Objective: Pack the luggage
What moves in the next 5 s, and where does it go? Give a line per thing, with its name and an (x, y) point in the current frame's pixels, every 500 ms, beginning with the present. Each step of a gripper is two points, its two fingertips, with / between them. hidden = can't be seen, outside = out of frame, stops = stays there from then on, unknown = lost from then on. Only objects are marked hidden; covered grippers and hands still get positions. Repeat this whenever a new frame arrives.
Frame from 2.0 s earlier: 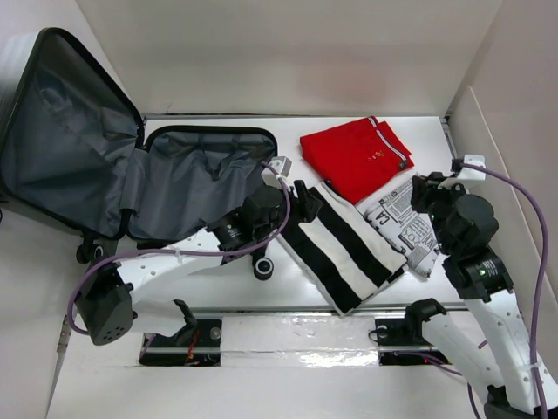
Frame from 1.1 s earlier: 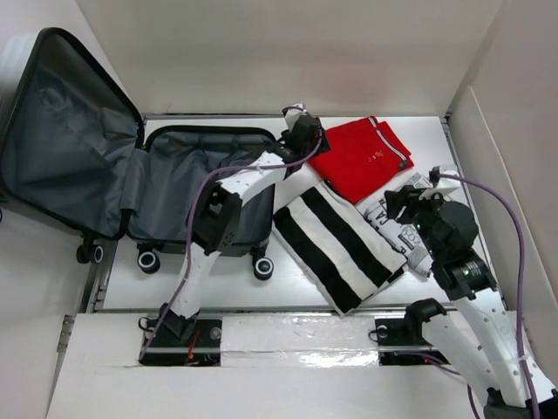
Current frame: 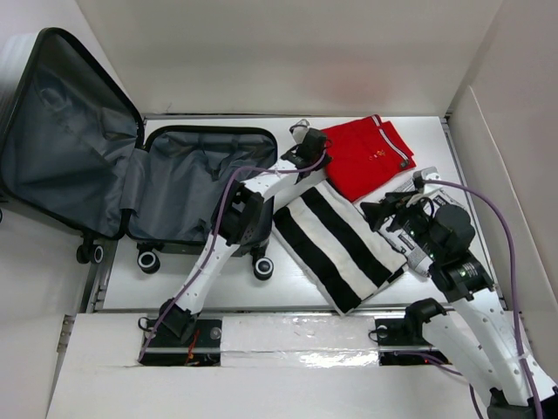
red folded garment: (358, 155) (363, 151) (295, 126) (233, 152) (212, 176) (208, 184) stops
black and white striped garment: (339, 245) (339, 245) (339, 245) (339, 245) (339, 245) (339, 245) (339, 245) (339, 243) (334, 211) stops
robot's left gripper: (327, 159)/(327, 159) (335, 143)/(335, 143) (295, 106)/(295, 105) (191, 156)/(192, 156) (174, 187)/(175, 187) (159, 194)/(168, 185) (210, 163)/(213, 161) (255, 180)/(259, 179) (275, 191)/(284, 191) (288, 198)/(306, 197) (291, 195)/(309, 194)
robot's right gripper: (360, 202)/(384, 193) (345, 213)/(364, 196) (353, 207)/(374, 193) (356, 208)/(378, 195) (359, 206)/(382, 195) (358, 204)/(379, 196) (334, 219)/(343, 215) (308, 214)/(319, 212) (331, 180)/(342, 183) (340, 160)/(363, 160) (363, 170)/(386, 167)

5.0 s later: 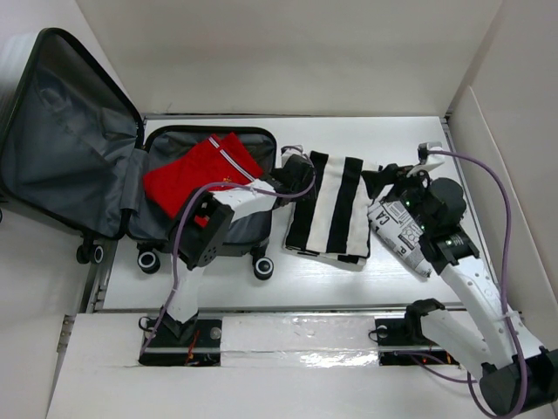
black and white striped garment: (331, 208) (332, 208) (336, 208) (282, 191) (228, 175) (214, 170) stops
newspaper-print garment: (416, 223) (416, 223) (416, 223) (416, 223) (416, 223) (416, 223) (416, 223) (374, 206) (365, 200) (369, 197) (355, 188)
robot's left gripper: (291, 194)/(309, 193) (311, 202)/(318, 201) (321, 188)/(321, 188) (224, 121)/(224, 121) (172, 188)/(183, 176) (200, 151)/(205, 149) (277, 200)/(279, 200) (290, 214)/(300, 215) (310, 219)/(326, 220) (331, 201)/(347, 199) (340, 194)/(341, 194)
robot's right gripper: (363, 170)/(385, 167) (359, 176)/(381, 172) (365, 178)/(388, 172) (367, 178)/(391, 173) (368, 179)/(387, 175) (367, 196)/(391, 198) (368, 217)/(388, 221) (331, 187)/(341, 189) (341, 166)/(365, 168) (353, 188)/(379, 186) (361, 191)/(386, 188)

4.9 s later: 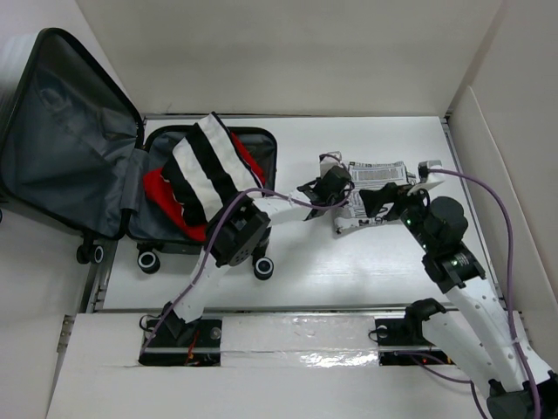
red folded garment: (206, 185) (206, 185) (206, 185) (206, 185) (206, 185) (206, 185) (208, 186) (216, 189) (219, 190) stops
black and white striped garment: (214, 170) (214, 170) (212, 173) (213, 173) (214, 173) (214, 173) (216, 174) (226, 177) stops
newspaper-print garment: (371, 196) (291, 156) (225, 173) (223, 175) (222, 176) (224, 176) (228, 176) (238, 178) stops
small suitcase with astronaut print: (135, 160) (135, 160) (135, 160) (135, 160) (135, 160) (136, 160) (137, 160) (145, 160) stops
robot's left gripper: (340, 196)/(341, 196) (277, 139)/(278, 138) (187, 183)/(188, 182) (176, 192)/(184, 186) (180, 160)/(192, 153) (183, 118)/(190, 113) (209, 142)/(214, 139) (231, 146)/(240, 144) (209, 109)/(220, 104) (212, 135)/(219, 132) (168, 189)/(177, 179)
robot's right gripper: (360, 189)/(385, 185) (360, 200)/(385, 197) (362, 199)/(386, 196) (361, 200)/(386, 196) (360, 202)/(379, 197) (362, 202)/(363, 202) (360, 201)/(361, 201) (359, 201)/(360, 201) (352, 205)/(352, 205) (302, 187)/(310, 183) (273, 202)/(285, 192)

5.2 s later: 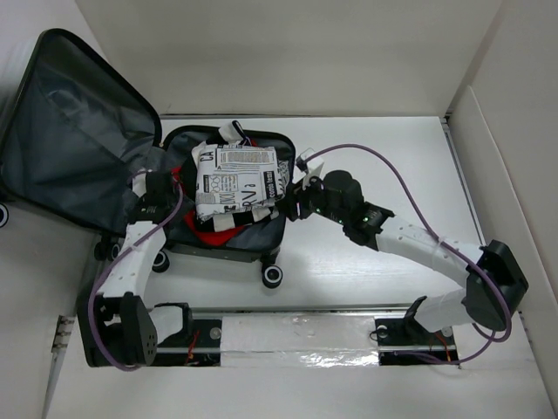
red folded garment: (221, 190) (221, 190) (221, 190) (221, 190) (221, 190) (221, 190) (221, 190) (221, 190) (221, 190) (223, 190) (245, 184)
black and white striped garment: (229, 180) (230, 180) (230, 180) (229, 180) (227, 181) (227, 183) (228, 184) (228, 185) (228, 185) (231, 184) (252, 178)
newspaper-print garment: (241, 181) (242, 180) (241, 180) (240, 180) (239, 180) (239, 182) (238, 185) (238, 187) (238, 187) (241, 186) (261, 181)
small suitcase with astronaut print: (147, 161) (147, 161) (147, 161) (147, 161) (147, 161) (147, 161) (147, 161) (147, 161) (147, 160) (152, 159) (182, 150)
robot's left gripper: (178, 213)/(185, 205) (192, 228)/(202, 219) (203, 221)/(203, 221) (198, 227)/(198, 227) (192, 220)/(192, 220) (179, 215)/(188, 208) (109, 208)/(114, 201) (73, 236)/(83, 212) (64, 216)/(70, 202) (70, 208)/(70, 208) (120, 183)/(120, 182)
robot's right gripper: (275, 202)/(287, 193) (277, 200)/(289, 191) (277, 202)/(288, 193) (277, 202)/(289, 193) (277, 202)/(291, 192) (283, 200)/(283, 200) (284, 199)/(285, 198) (281, 210)/(281, 209) (281, 211)/(282, 210) (299, 196)/(305, 192) (312, 191)/(323, 189)

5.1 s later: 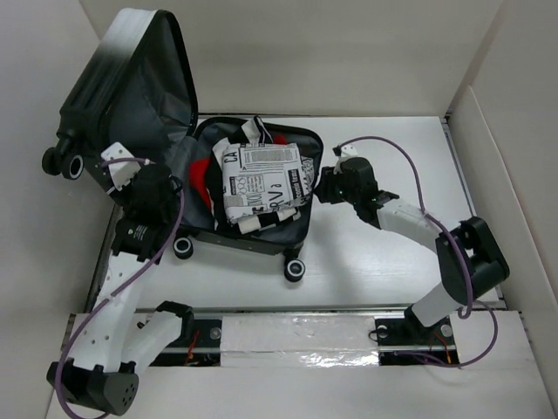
small suitcase with astronaut print: (188, 148) (210, 139) (220, 154) (227, 164) (226, 164) (226, 164) (223, 167) (224, 169) (227, 166) (229, 167) (236, 170)
robot's left gripper: (127, 185)/(128, 184) (162, 177)/(167, 176) (229, 202)/(231, 202) (184, 187)/(190, 183) (186, 226)/(188, 222) (189, 239)/(192, 234) (173, 232)/(174, 226) (178, 225)/(180, 220) (176, 220)/(179, 212) (176, 226)/(180, 214) (165, 216)/(170, 201)
robot's right gripper: (314, 190)/(324, 188) (313, 196)/(322, 195) (288, 217)/(296, 215) (333, 177)/(334, 177) (323, 98)/(340, 100) (299, 121)/(315, 126) (303, 144)/(314, 146) (275, 228)/(286, 214) (310, 108)/(331, 100) (289, 121)/(301, 112) (294, 162)/(313, 151)

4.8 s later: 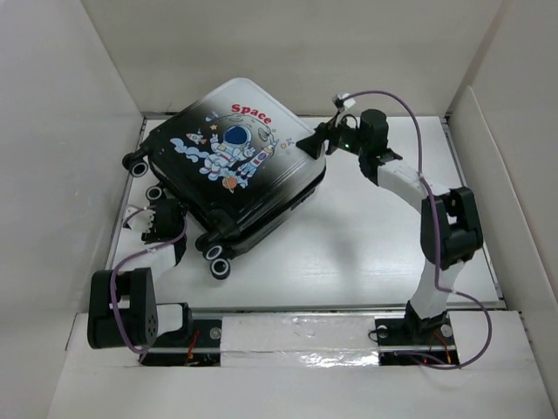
small suitcase with astronaut print: (233, 169) (240, 175) (243, 184) (243, 184) (243, 185) (251, 180) (261, 172) stops
robot's left gripper: (171, 224)/(175, 210) (162, 180)/(166, 166) (214, 110)/(224, 100) (160, 149)/(162, 146) (170, 219)/(170, 219) (171, 205)/(171, 205) (192, 166)/(192, 166) (195, 127)/(196, 126) (165, 164)/(169, 155) (155, 187)/(161, 171) (171, 172)/(178, 161)
robot's right gripper: (295, 148)/(309, 136) (288, 194)/(311, 182) (257, 287)/(269, 259) (333, 167)/(333, 167) (336, 149)/(336, 149) (319, 169)/(319, 169) (332, 197)/(332, 197) (319, 217)/(319, 217) (311, 225)/(311, 225) (326, 207)/(331, 205) (323, 200)/(329, 198)

